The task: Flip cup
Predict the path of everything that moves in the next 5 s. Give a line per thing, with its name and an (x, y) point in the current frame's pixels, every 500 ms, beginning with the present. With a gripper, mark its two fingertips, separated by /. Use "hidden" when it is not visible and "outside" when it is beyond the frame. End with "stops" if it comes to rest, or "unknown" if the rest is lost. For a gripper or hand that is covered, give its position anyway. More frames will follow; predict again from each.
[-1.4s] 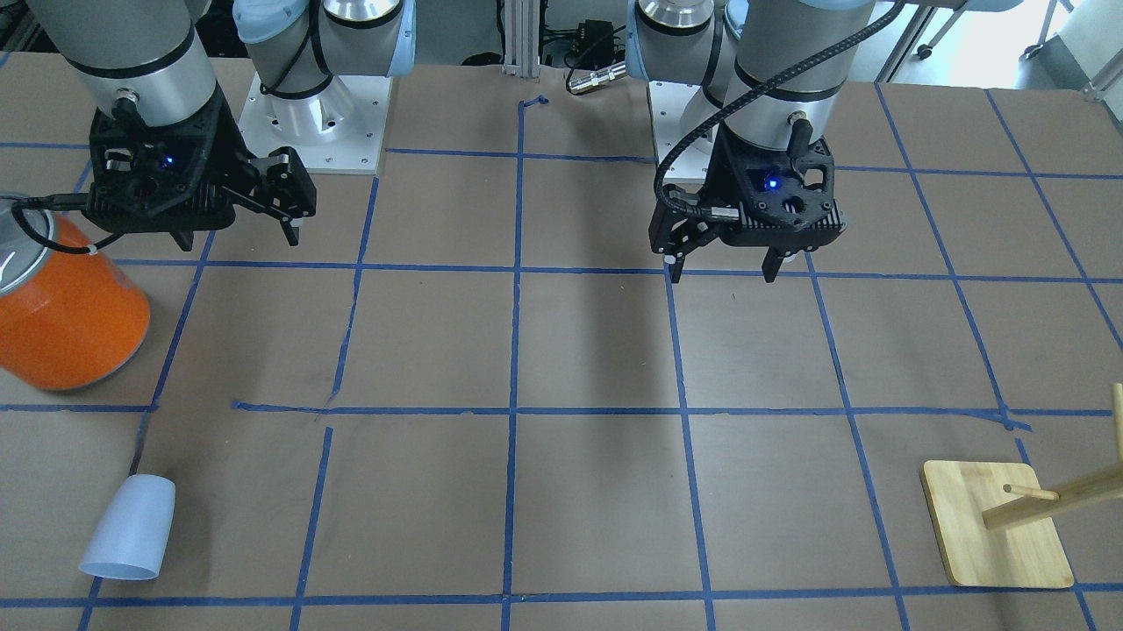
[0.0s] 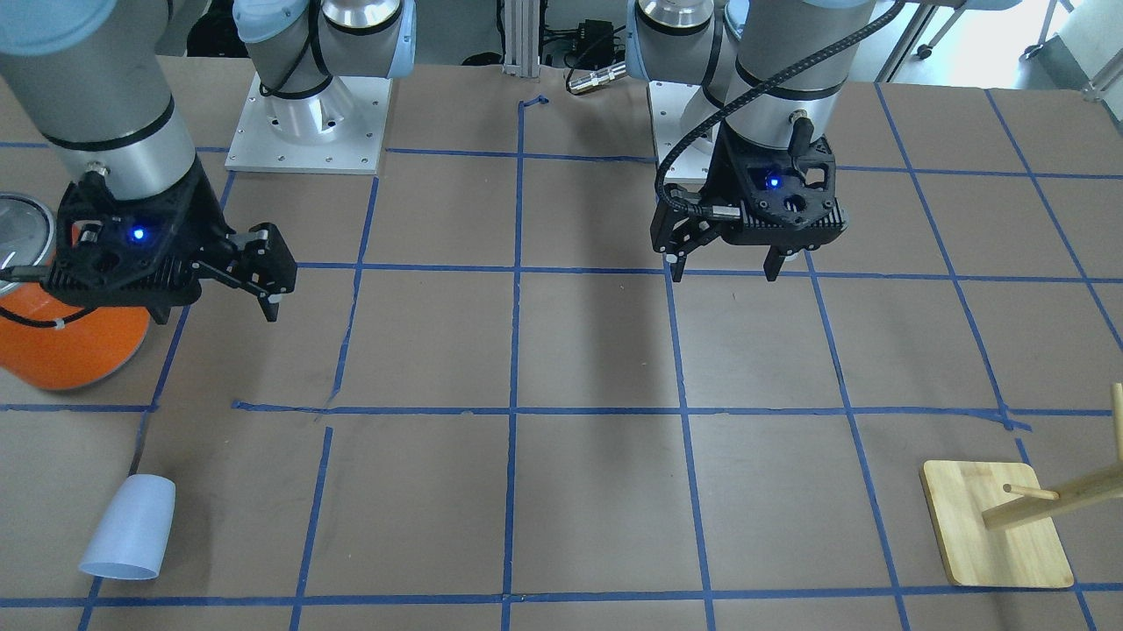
light blue cup: (130, 528) (130, 528) (130, 528) (130, 528) (131, 529) (144, 537) (156, 545) (185, 547) (358, 502) (509, 462) (549, 448)
robot's right gripper: (271, 309)/(171, 311) (222, 390)/(130, 387) (185, 490)/(97, 490) (172, 512)/(90, 509) (169, 516)/(92, 511) (176, 521)/(102, 516) (149, 526)/(83, 526) (225, 522)/(153, 541) (411, 481)/(362, 523) (514, 434)/(496, 483) (552, 425)/(553, 474)

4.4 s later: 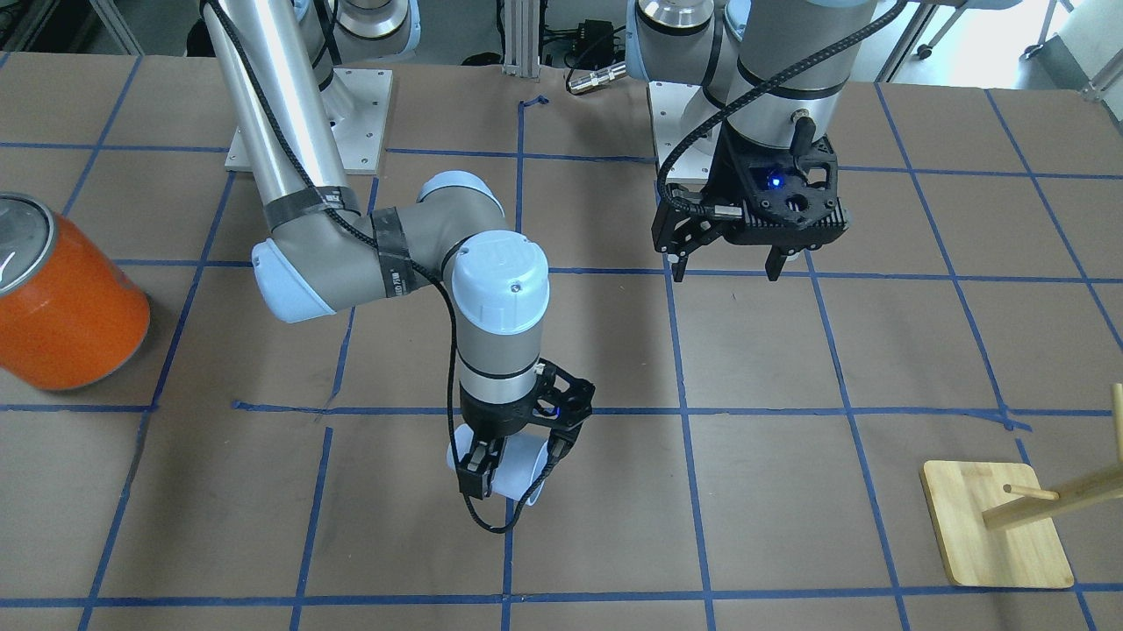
light blue cup: (502, 464) (542, 451) (572, 441) (581, 438) (590, 435) stops
robot's left gripper: (765, 276)/(680, 277) (765, 275)/(680, 277) (765, 276)/(680, 277) (765, 276)/(680, 277) (766, 276)/(680, 277) (770, 280)/(684, 277) (795, 299)/(710, 290) (788, 348)/(714, 334) (758, 395)/(700, 384) (706, 409)/(664, 393) (662, 423)/(631, 397)
robot's right gripper: (504, 439)/(481, 488) (548, 425)/(546, 475) (565, 421)/(569, 470) (572, 416)/(576, 465) (577, 409)/(582, 464) (555, 403)/(552, 464) (428, 421)/(396, 489) (308, 366)/(232, 417) (245, 302)/(147, 321) (254, 276)/(155, 274) (323, 269)/(226, 271)

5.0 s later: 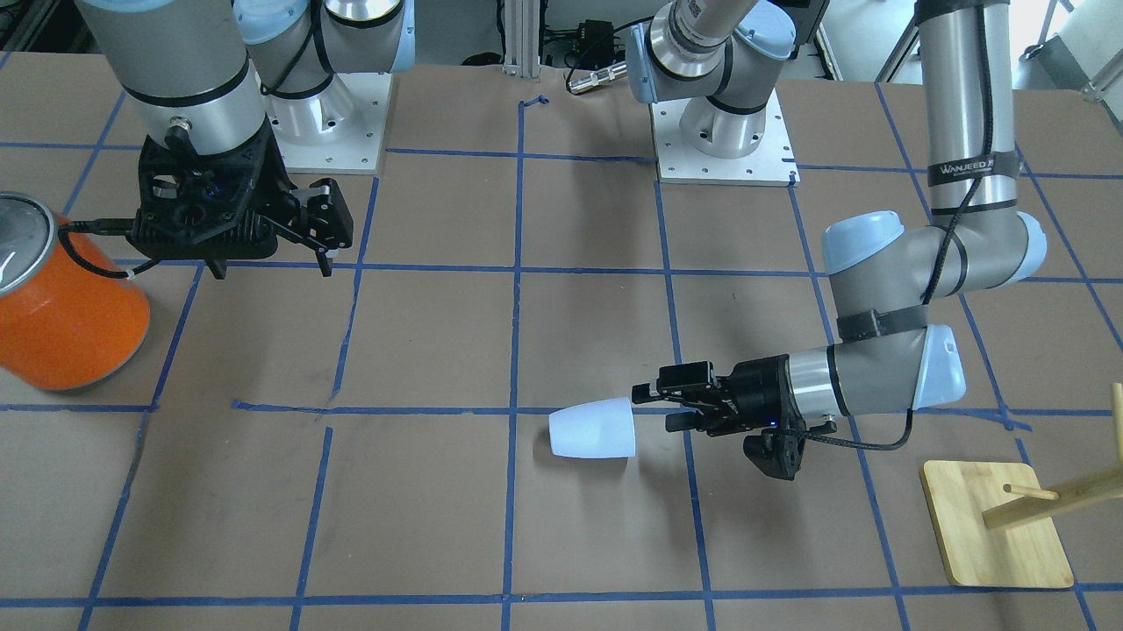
light blue cup: (593, 429) (590, 430) (587, 431) (584, 431) (635, 455) (688, 479) (740, 503) (777, 513) (811, 522) (814, 529) (824, 518)
robot's left gripper: (664, 422)/(632, 396) (627, 434)/(607, 408) (606, 436)/(591, 412) (591, 426)/(589, 424) (593, 427)/(592, 426) (626, 466)/(624, 466) (719, 505)/(716, 505) (799, 500)/(794, 500) (791, 513)/(787, 512) (787, 529)/(782, 528) (797, 517)/(792, 517)
robot's right gripper: (322, 269)/(225, 270) (301, 274)/(202, 274) (262, 272)/(162, 268) (263, 229)/(164, 224) (278, 213)/(182, 210) (282, 213)/(187, 211) (284, 219)/(189, 217) (279, 209)/(183, 206) stops

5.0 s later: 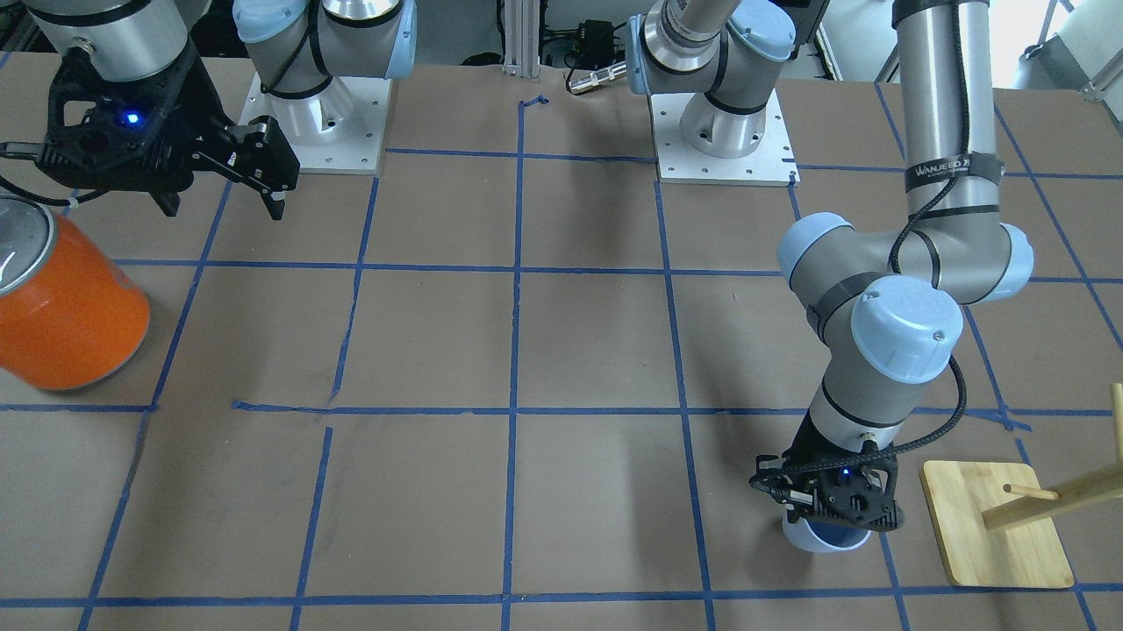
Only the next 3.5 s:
robot's left gripper: (797, 518)/(793, 518) (794, 513)/(789, 512) (821, 505)/(770, 497) (874, 424)/(787, 411) (895, 292)/(801, 279) (882, 264)/(790, 253) (814, 271)/(726, 272) (807, 272)/(718, 274)

